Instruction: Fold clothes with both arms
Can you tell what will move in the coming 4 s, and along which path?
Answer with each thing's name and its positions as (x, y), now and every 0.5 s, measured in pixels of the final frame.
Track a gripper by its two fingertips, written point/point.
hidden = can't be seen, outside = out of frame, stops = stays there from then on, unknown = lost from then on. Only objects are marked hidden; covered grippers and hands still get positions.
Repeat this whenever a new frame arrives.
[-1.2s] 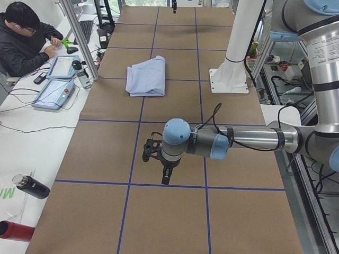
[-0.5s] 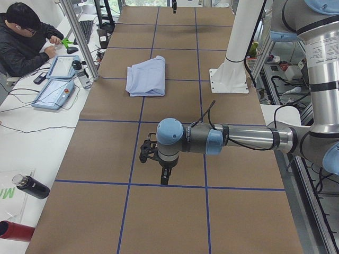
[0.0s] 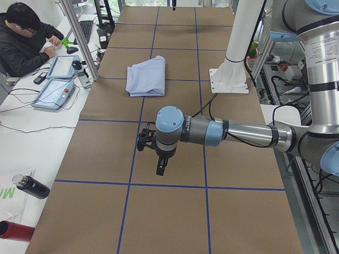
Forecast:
robot's right gripper: (175, 12)/(174, 7) (176, 6)/(176, 2) (179, 6)/(178, 2) stops

